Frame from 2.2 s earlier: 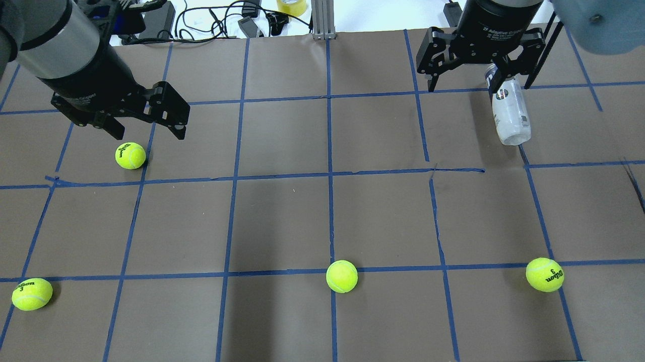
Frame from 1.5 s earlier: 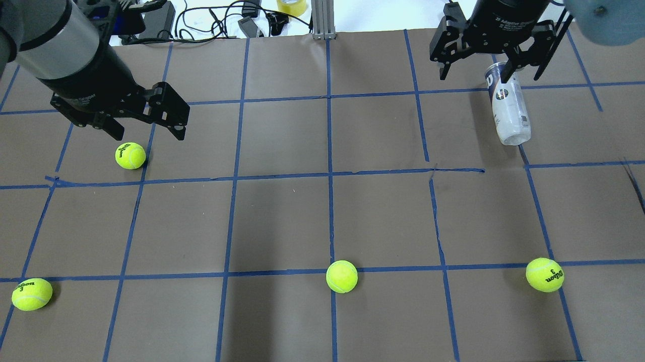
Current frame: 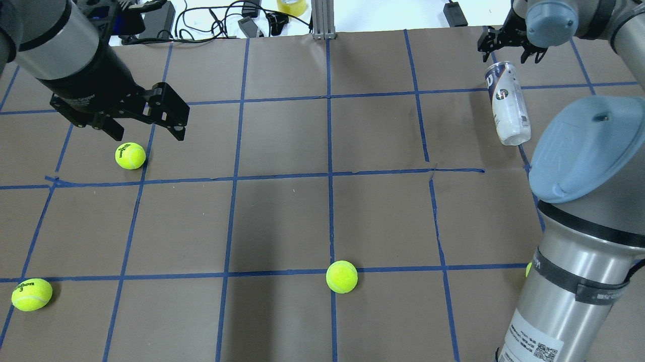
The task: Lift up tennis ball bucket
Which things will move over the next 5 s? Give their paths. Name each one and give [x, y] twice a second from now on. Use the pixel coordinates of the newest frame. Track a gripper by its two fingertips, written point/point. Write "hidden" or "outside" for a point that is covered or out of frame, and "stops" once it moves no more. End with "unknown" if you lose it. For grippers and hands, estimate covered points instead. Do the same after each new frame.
white tennis ball can: [508, 104] [508, 104] [508, 105] [509, 106] [505, 102] [461, 93] [405, 96] [365, 118] [339, 147] [324, 164] [324, 164]
robot's right gripper: [486, 58]/[521, 60] [488, 75]/[521, 76] [484, 85]/[516, 87] [486, 89]/[513, 90] [480, 87]/[500, 84] [426, 82]/[442, 72] [365, 92]/[375, 77] [316, 131]/[322, 111] [305, 161]/[309, 141] [294, 176]/[297, 152] [293, 180]/[297, 148]

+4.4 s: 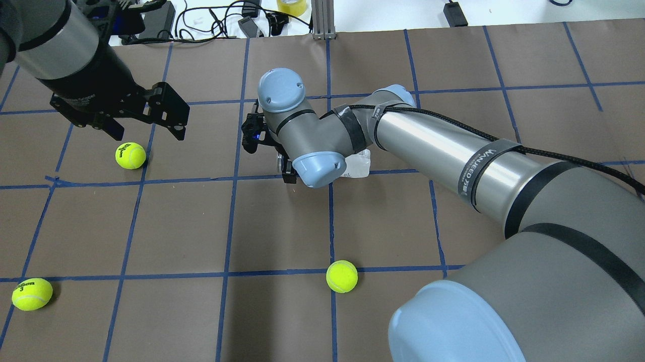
white tennis ball can: [324, 164] [324, 164] [324, 164] [324, 164] [324, 164] [324, 164] [326, 163] [328, 161] [329, 160] [309, 139] [278, 117]
robot's left gripper: [125, 136]/[181, 135] [124, 136]/[181, 134] [128, 136]/[183, 135] [158, 131]/[208, 126] [226, 134]/[263, 123] [262, 150]/[290, 137] [272, 153]/[294, 139] [284, 154]/[303, 139] [299, 146]/[306, 139] [299, 128]/[299, 128] [265, 90]/[265, 90]
robot's right gripper: [294, 175]/[297, 152] [293, 181]/[297, 149] [297, 160]/[304, 127] [340, 118]/[356, 87] [396, 93]/[429, 69] [449, 94]/[504, 83] [467, 96]/[529, 92] [472, 92]/[533, 91] [471, 91]/[532, 89] stops

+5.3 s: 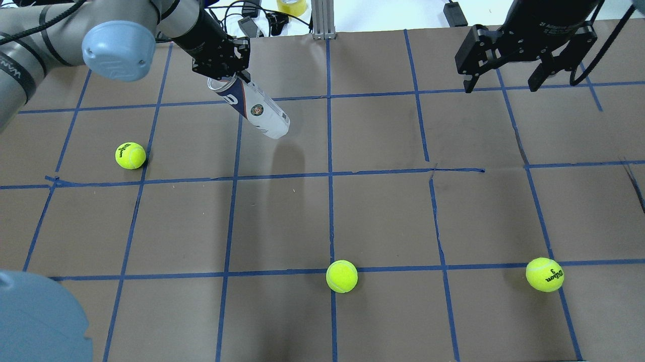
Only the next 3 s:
robot's left gripper: [247, 80]/[247, 80] [255, 86]/[255, 86] [269, 95]/[269, 95] [257, 88]/[282, 91] [237, 77]/[282, 83] [194, 118]/[249, 126] [152, 129]/[206, 135]

